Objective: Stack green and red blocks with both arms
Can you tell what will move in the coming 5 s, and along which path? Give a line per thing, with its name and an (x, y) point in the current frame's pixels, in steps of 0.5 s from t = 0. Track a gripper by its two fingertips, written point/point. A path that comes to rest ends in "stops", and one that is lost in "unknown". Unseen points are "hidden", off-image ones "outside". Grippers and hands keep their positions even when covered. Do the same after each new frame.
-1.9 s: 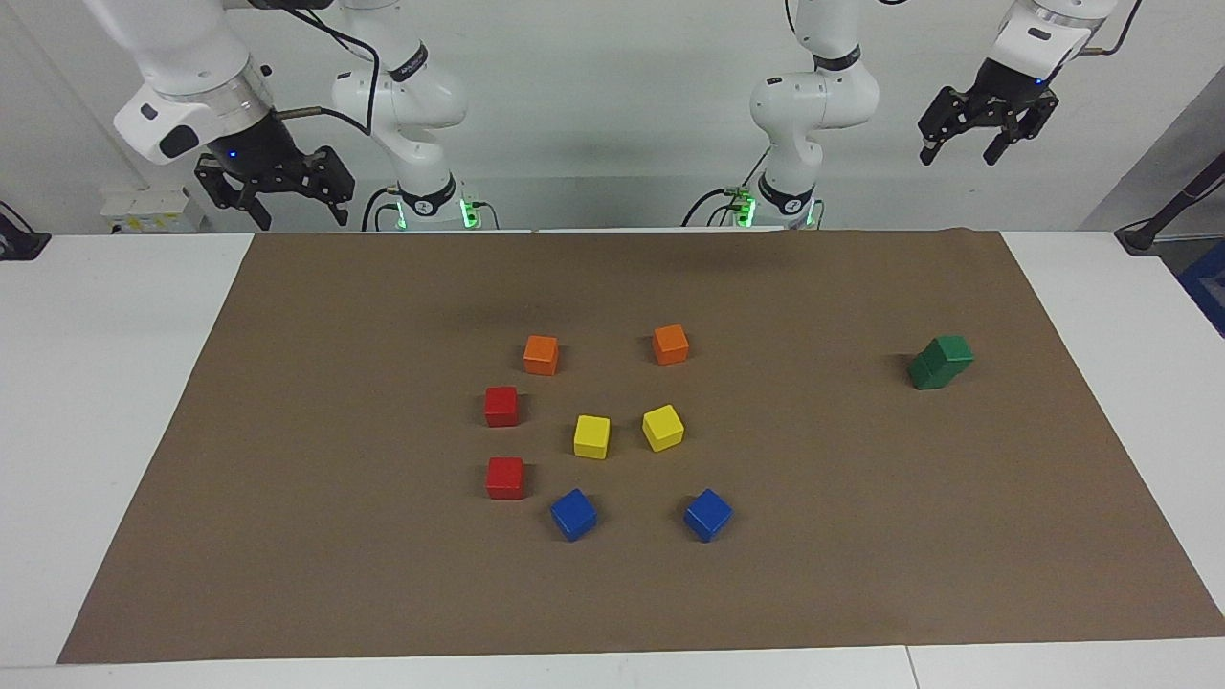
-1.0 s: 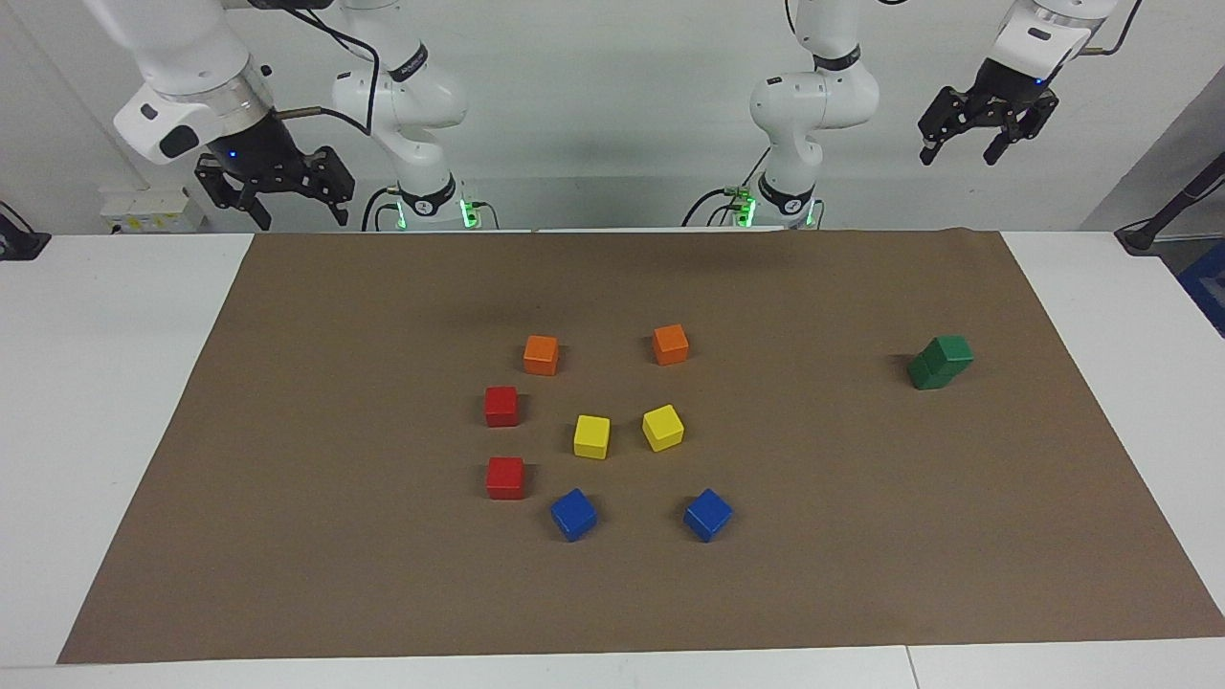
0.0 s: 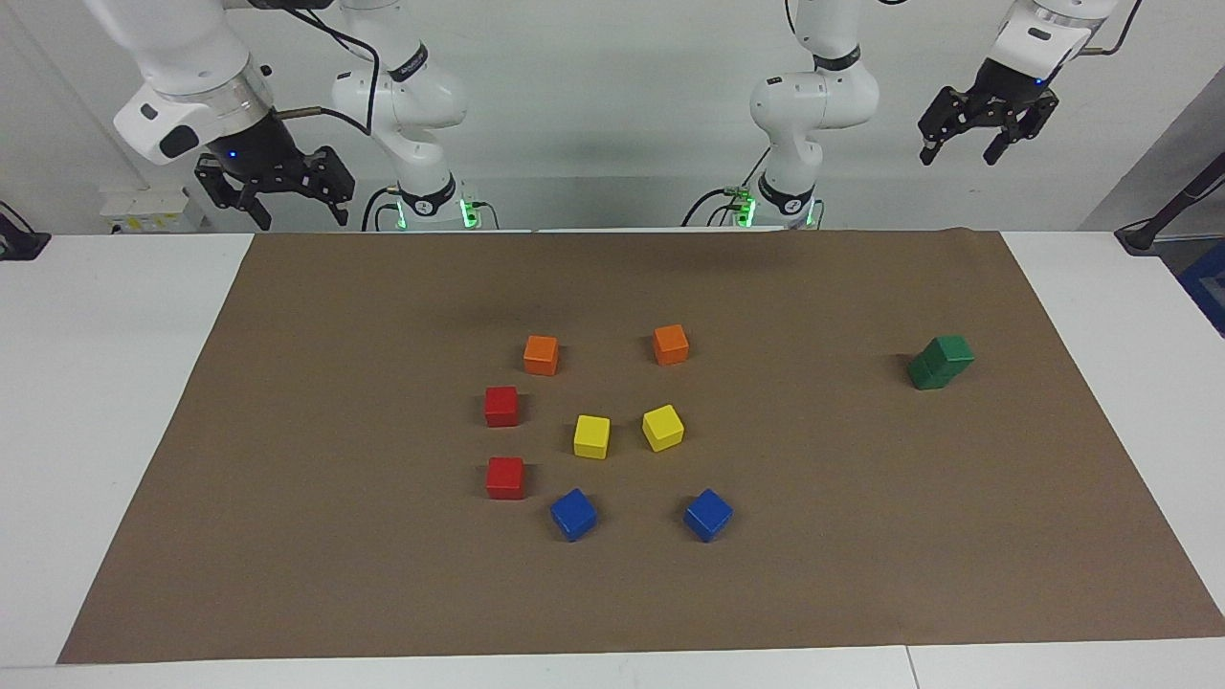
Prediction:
robot's right gripper: (269, 223)/(341, 219) (269, 223)/(341, 219) (269, 223)/(341, 219) (269, 223)/(341, 219) (269, 223)/(341, 219) (270, 223)/(342, 219) (296, 226)/(369, 219) (363, 225)/(439, 214) (385, 207)/(461, 190) (387, 236)/(459, 222) (398, 226)/(468, 214)

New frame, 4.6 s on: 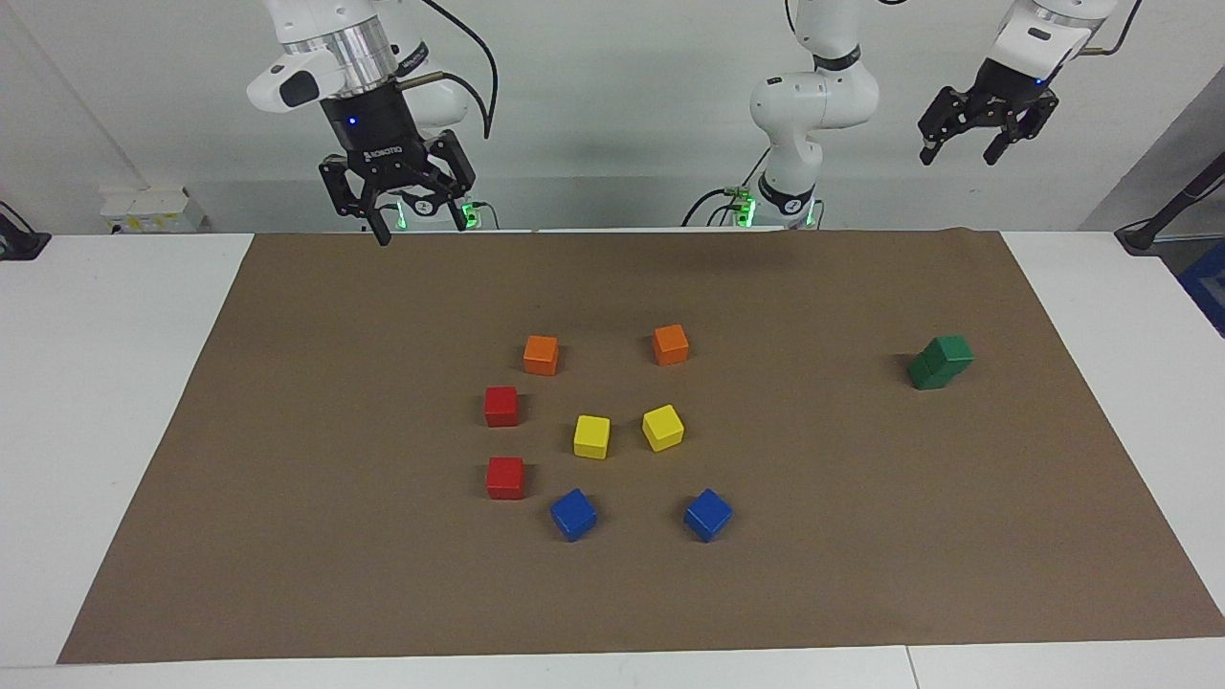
robot's right gripper: (389, 241)/(460, 228) (408, 218)/(473, 205) (396, 227)/(465, 209) (394, 339)/(461, 328) (423, 408)/(487, 398) (448, 455)/(506, 445) (453, 467)/(512, 461) (459, 482)/(516, 476) (462, 481)/(518, 477) (449, 476)/(505, 471) (452, 469)/(509, 465)

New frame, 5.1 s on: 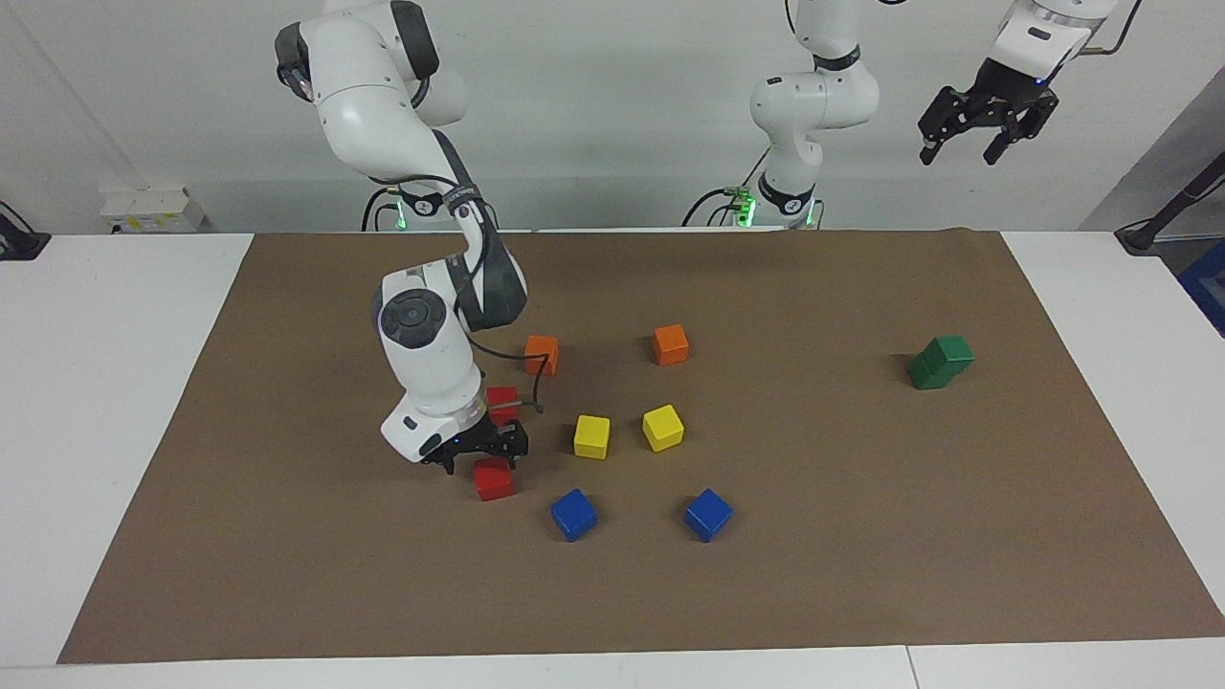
red cube: (492, 478) (492, 478) (491, 478) (484, 475) (454, 453) (367, 412) (352, 411) (354, 414) (357, 418) stops
robot's right gripper: (453, 469)/(509, 465) (460, 475)/(514, 470) (463, 477)/(509, 473) (471, 479)/(503, 475) (450, 449)/(483, 444) (349, 411)/(386, 402) (330, 409)/(365, 403) (339, 414)/(372, 410) (343, 418)/(376, 414) stops

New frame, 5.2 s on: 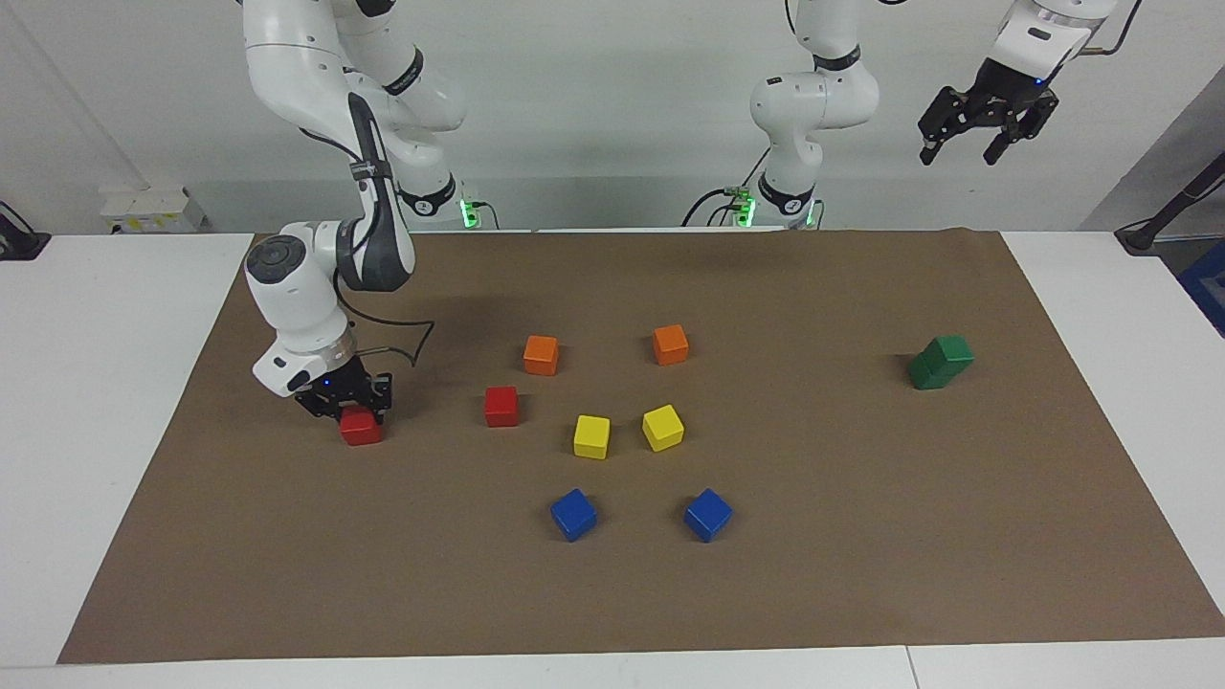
robot's right gripper: (345, 424)/(377, 420) (333, 422)/(386, 416) (330, 401)/(388, 393) (391, 371)/(454, 361) (478, 356)/(539, 347) (481, 368)/(542, 360) (462, 413)/(521, 407) (461, 431)/(516, 425) (472, 426)/(526, 421) stops

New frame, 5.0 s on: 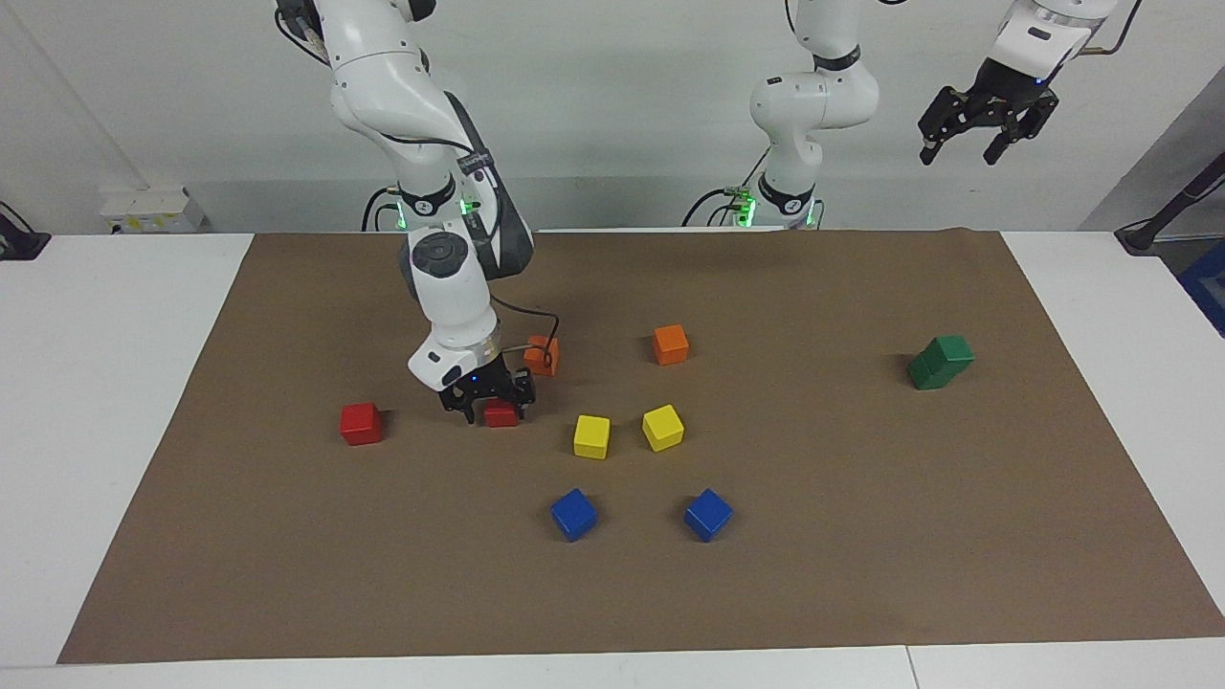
red cube: (500, 406) (494, 406) (489, 397) (431, 384) (342, 394) (329, 402) (338, 405) (343, 406) stops
robot's right gripper: (473, 420)/(518, 416) (480, 421)/(511, 418) (481, 419)/(511, 417) (435, 391)/(470, 388) (296, 404)/(334, 401) (313, 416)/(348, 413) (324, 417)/(358, 414) stops

